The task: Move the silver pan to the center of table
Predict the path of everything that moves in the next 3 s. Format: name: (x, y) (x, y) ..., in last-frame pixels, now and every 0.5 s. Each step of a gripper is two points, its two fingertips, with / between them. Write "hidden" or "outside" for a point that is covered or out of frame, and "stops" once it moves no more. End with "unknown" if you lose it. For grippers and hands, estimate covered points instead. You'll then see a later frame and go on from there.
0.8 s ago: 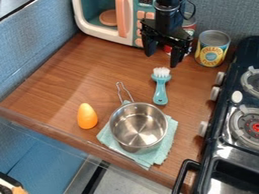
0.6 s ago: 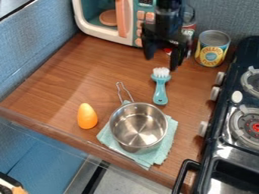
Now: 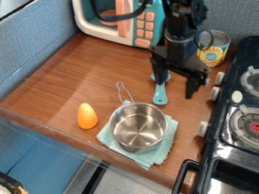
silver pan with wire handle: (138, 126) (138, 126) (138, 126) (144, 121) (140, 99) (135, 76) (133, 62)
black robot gripper: (159, 84)/(189, 98) (160, 117)/(193, 130) (156, 134)/(189, 145) (164, 131)/(179, 137) (159, 102)/(170, 107) (154, 74)/(162, 77) (151, 57)/(157, 59)

